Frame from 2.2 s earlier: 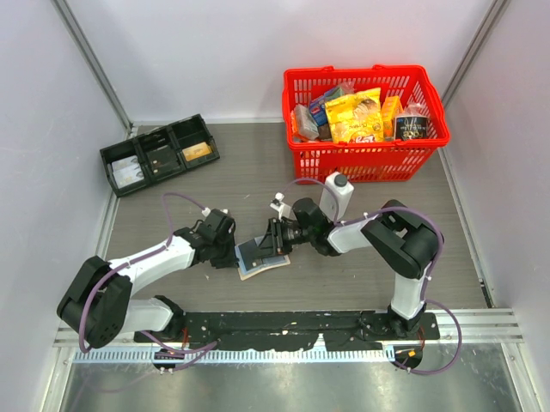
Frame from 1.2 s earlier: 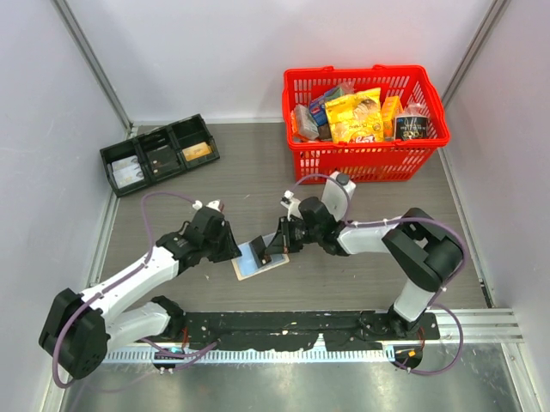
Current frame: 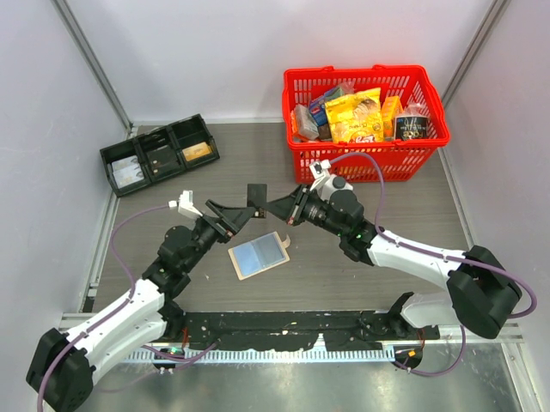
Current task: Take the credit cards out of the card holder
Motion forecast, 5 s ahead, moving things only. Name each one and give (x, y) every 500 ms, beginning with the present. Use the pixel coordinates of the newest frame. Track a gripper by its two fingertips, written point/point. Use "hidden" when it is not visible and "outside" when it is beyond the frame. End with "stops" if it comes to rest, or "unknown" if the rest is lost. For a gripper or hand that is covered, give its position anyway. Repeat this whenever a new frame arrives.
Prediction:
black credit card: (257, 201) (253, 201) (260, 201) (269, 212) (271, 216) (271, 209) (274, 197) (278, 185) (276, 183) (265, 177) (220, 168)
robot's left gripper: (244, 215)/(253, 207) (253, 206)/(254, 206) (253, 207)/(253, 207) (263, 220)/(263, 220) (266, 231)/(266, 231) (260, 221)/(267, 237) (254, 206)/(267, 207) (265, 189)/(270, 187) (272, 188)/(274, 187) (271, 181)/(271, 181) (220, 166)/(220, 166)
robot's right gripper: (264, 206)/(264, 206) (262, 205)/(262, 205) (267, 206)/(284, 197) (286, 223)/(296, 196) (279, 233)/(281, 219) (280, 219)/(280, 218) (282, 197)/(282, 197) (284, 189)/(284, 189) (282, 189)/(282, 189) (281, 192)/(286, 194) (300, 189)/(318, 190)

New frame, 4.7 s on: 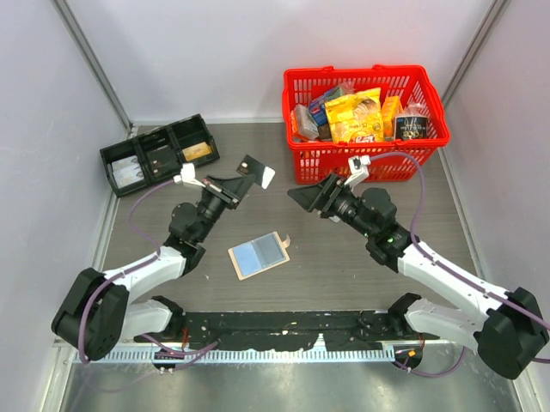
black credit card: (256, 172) (185, 164) (161, 160) stops
robot's left gripper: (253, 174)/(253, 174) (186, 166)/(186, 166) (157, 161)/(157, 161) (157, 147)/(157, 147) (162, 156)/(161, 151) (166, 165)/(163, 147) (219, 175)/(232, 157) (239, 234)/(259, 228) (232, 254)/(250, 251) (237, 264)/(245, 261) (240, 265)/(247, 262)
robot's right gripper: (290, 191)/(302, 194) (314, 191)/(336, 192) (321, 200)/(345, 199) (323, 202)/(349, 200) (323, 203)/(349, 200) (321, 208)/(348, 204) (301, 223)/(324, 218) (268, 243)/(286, 235) (269, 250)/(284, 244) (269, 251)/(280, 246) (268, 253)/(276, 249)

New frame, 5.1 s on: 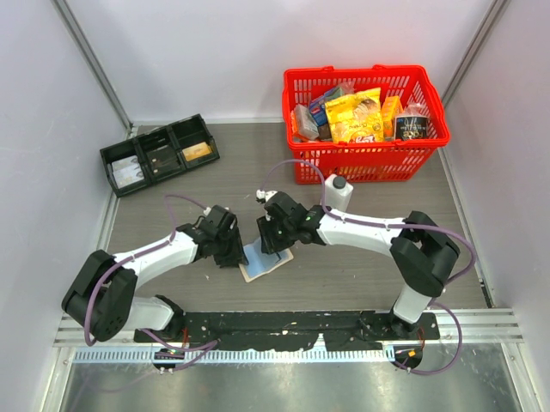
black credit card: hidden (266, 258) (266, 258) (265, 258) (261, 259) (250, 261) (248, 261) (250, 261) (251, 260) (254, 258) (257, 257)
robot's left gripper: (241, 265)/(248, 263) (242, 267)/(250, 264) (246, 250)/(254, 247) (255, 257)/(255, 256) (250, 256)/(250, 256) (244, 256)/(244, 256) (248, 261)/(248, 261) (237, 262)/(241, 261) stops
robot's right gripper: (263, 252)/(271, 248) (251, 265)/(259, 260) (264, 248)/(273, 245) (265, 256)/(274, 253) (262, 258)/(268, 257) (254, 258)/(256, 257) (255, 260)/(255, 260) (258, 258)/(258, 258) (258, 257)/(258, 257) (264, 255)/(264, 255) (267, 254)/(267, 254)

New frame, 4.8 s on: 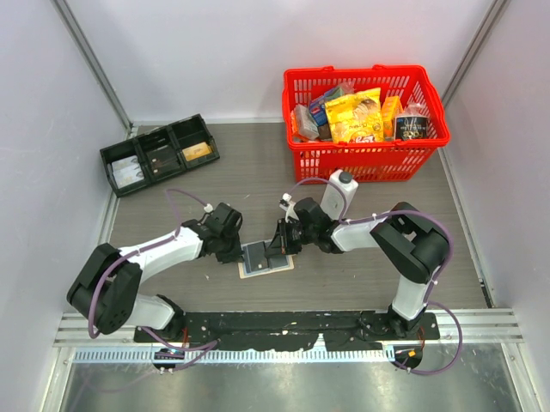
black credit card: (257, 257) (258, 257) (258, 257) (258, 256) (259, 256) (260, 256) (264, 255) (264, 255) (272, 253) (282, 242) (281, 211)
white bottle with dark cap: (339, 194) (339, 194) (339, 194) (344, 197) (349, 199) (357, 205) stops
robot's left gripper: (242, 259)/(242, 259) (247, 250)/(250, 250) (252, 257)/(252, 257) (251, 259)/(251, 259) (252, 260)/(252, 260) (253, 260)/(253, 260) (252, 260)/(252, 260) (253, 260)/(253, 260) (253, 260)/(253, 260) (249, 258)/(252, 257) (253, 223)/(268, 216)
robot's right gripper: (267, 254)/(267, 254) (267, 253)/(267, 253) (267, 253)/(267, 253) (266, 254)/(267, 254) (268, 253)/(269, 254) (268, 253)/(268, 253) (272, 253)/(273, 253) (267, 251)/(272, 252) (273, 251)/(273, 251) (289, 240)/(289, 240) (289, 209)/(290, 209)

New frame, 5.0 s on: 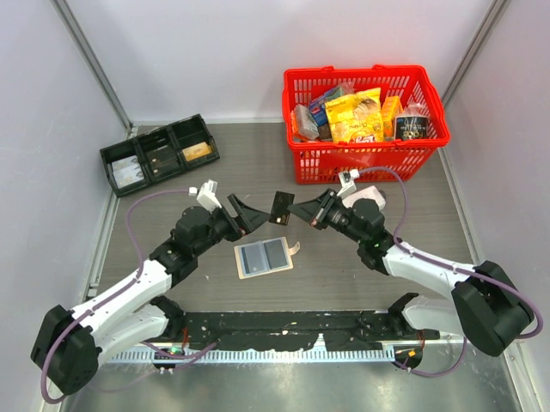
black credit card: (281, 208) (278, 205) (272, 217) (268, 241) (270, 248) (270, 229) (270, 209) (270, 193) (232, 180) (169, 174) (159, 158)
robot's left gripper: (254, 222)/(269, 215) (271, 211)/(272, 210) (266, 217)/(266, 217) (262, 239)/(262, 239) (262, 246)/(262, 246) (247, 222)/(263, 234) (255, 209)/(265, 205) (266, 196)/(267, 195) (241, 185)/(241, 185) (166, 178)/(166, 178) (155, 152)/(155, 152)
robot's right gripper: (289, 208)/(289, 208) (286, 205)/(286, 205) (285, 210)/(296, 210) (290, 228)/(296, 209) (280, 244)/(280, 238) (282, 218)/(282, 218) (283, 198)/(283, 198) (281, 198)/(281, 198) (285, 197)/(291, 201) (300, 200)/(318, 199) (302, 205)/(323, 200)

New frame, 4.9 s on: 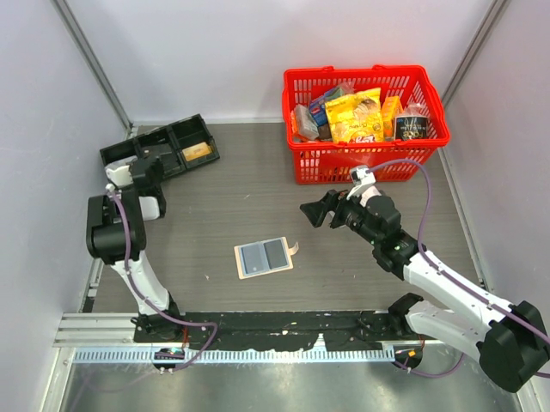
beige card holder with blue sleeves: (264, 257) (264, 257) (264, 257) (264, 257) (264, 257) (264, 257) (263, 257) (262, 256) (264, 256) (270, 255) (274, 253)
robot's left gripper: (155, 152)/(155, 152) (157, 146)/(157, 146) (162, 158)/(160, 149) (168, 160)/(164, 140) (187, 185)/(196, 167) (178, 225)/(200, 213) (180, 233)/(204, 222) (188, 234)/(211, 225) (221, 241)/(239, 234) (250, 253)/(253, 252) (257, 254)/(258, 253)
robot's right gripper: (302, 205)/(323, 200) (304, 205)/(325, 200) (305, 207)/(327, 202) (305, 209)/(327, 204) (289, 234)/(309, 226) (254, 261)/(271, 246) (248, 273)/(262, 258) (250, 268)/(259, 259) (258, 262)/(264, 259) (264, 259)/(269, 258) (285, 249)/(294, 249)

